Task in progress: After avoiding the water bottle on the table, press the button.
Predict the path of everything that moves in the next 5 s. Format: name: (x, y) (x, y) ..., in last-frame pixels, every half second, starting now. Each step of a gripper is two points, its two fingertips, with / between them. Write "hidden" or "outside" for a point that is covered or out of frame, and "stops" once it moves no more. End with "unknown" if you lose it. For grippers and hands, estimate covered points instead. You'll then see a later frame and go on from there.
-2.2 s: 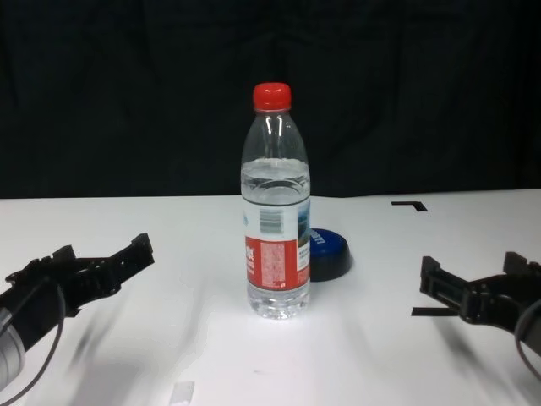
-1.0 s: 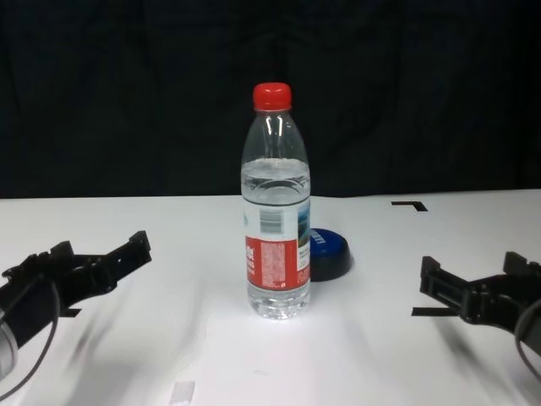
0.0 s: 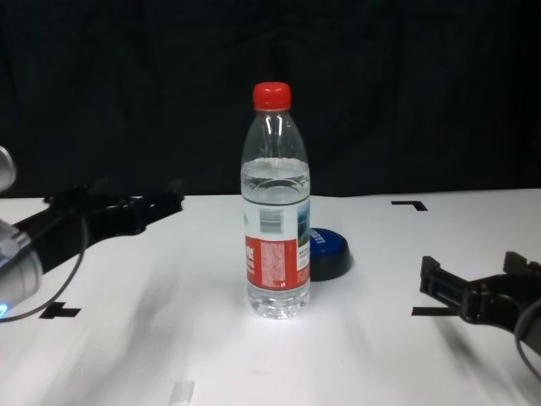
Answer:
left gripper: (177, 195)/(103, 190) (217, 207)/(150, 198) (226, 226)/(157, 216) (229, 233)/(160, 223) (232, 241)/(163, 230) (239, 241)/(171, 230) (249, 236)/(182, 225) (259, 232)/(193, 220) (260, 229)/(194, 217) (248, 228)/(181, 217) (195, 221)/(123, 213)

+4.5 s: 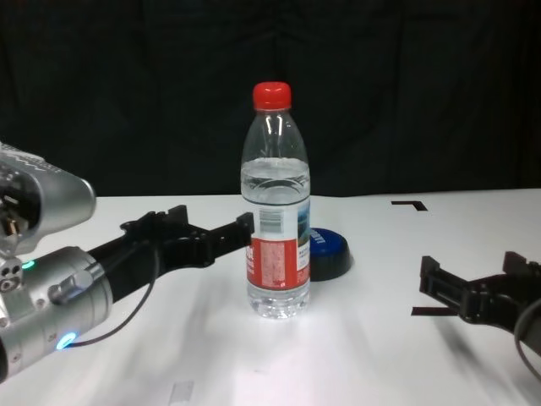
left gripper: (248, 228)/(181, 217) (195, 221)/(123, 213) (143, 214)/(65, 208) (118, 224)/(37, 220) (112, 243)/(29, 240) (110, 251)/(27, 248) (116, 236)/(35, 231) (125, 215)/(48, 209) (138, 193)/(65, 185) (154, 176)/(84, 166) (170, 171)/(103, 161)

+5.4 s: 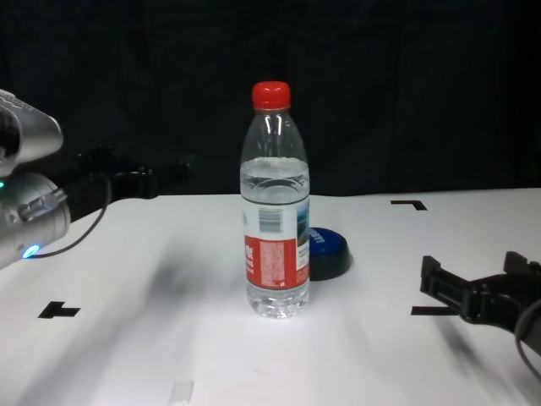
left gripper: (188, 167)/(127, 157) (210, 165)/(152, 154) (227, 177)/(169, 162) (238, 178)/(180, 164) (242, 177)/(185, 163) (244, 177)/(188, 162) (247, 178)/(191, 164) (250, 182)/(195, 168) (254, 187)/(199, 173) stops

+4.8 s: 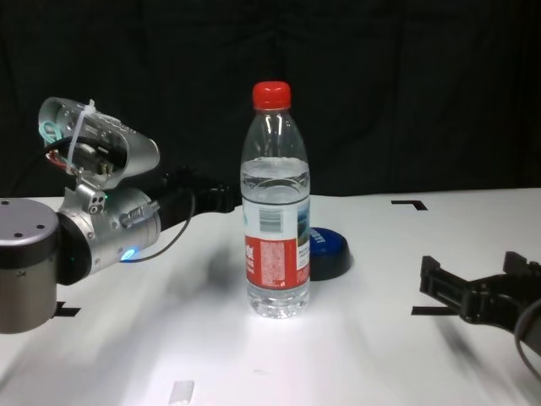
left gripper: (260, 189)/(205, 174) (252, 187)/(198, 173) (219, 182)/(162, 169) (189, 174)/(127, 163) (170, 168)/(104, 158) (161, 169)/(93, 160) (151, 170)/(81, 161) (145, 174)/(73, 165) (139, 177)/(65, 168) (133, 179)/(57, 171) (127, 183)/(48, 176)

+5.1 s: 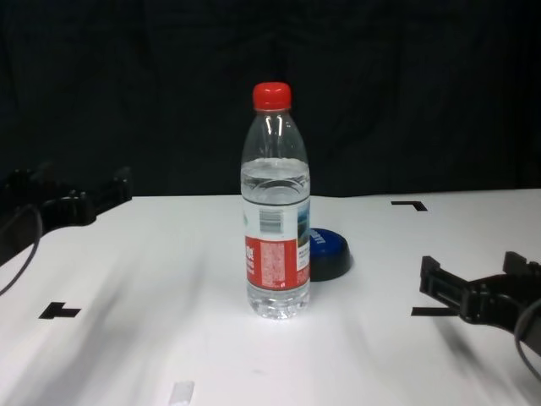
left gripper: (126, 184)/(46, 177) (123, 186)/(43, 179) (127, 194)/(46, 187) (133, 203)/(51, 198) (136, 210)/(54, 206) (138, 217)/(56, 214) (143, 225)/(60, 221) stops
right gripper: (427, 274)/(511, 266) (427, 274)/(511, 266) (427, 274)/(511, 266) (427, 274)/(511, 266) (427, 274)/(511, 266) (427, 274)/(511, 266) (427, 274)/(511, 266) (427, 274)/(511, 266) (426, 271)/(510, 264) (424, 254)/(507, 247) (430, 226)/(511, 219)

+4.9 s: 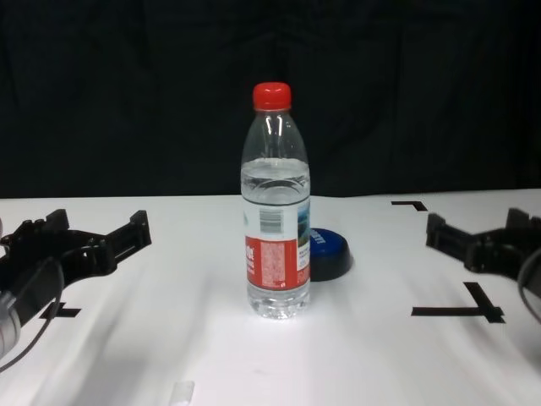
right gripper: (432, 229)/(514, 222) (423, 211)/(501, 203) (414, 194)/(486, 184) (396, 185)/(462, 174) (373, 183)/(434, 171) (346, 191)/(401, 177) (332, 206)/(386, 190) (328, 222)/(382, 204) (329, 218)/(385, 199) (335, 199)/(392, 183) (340, 180)/(398, 167)

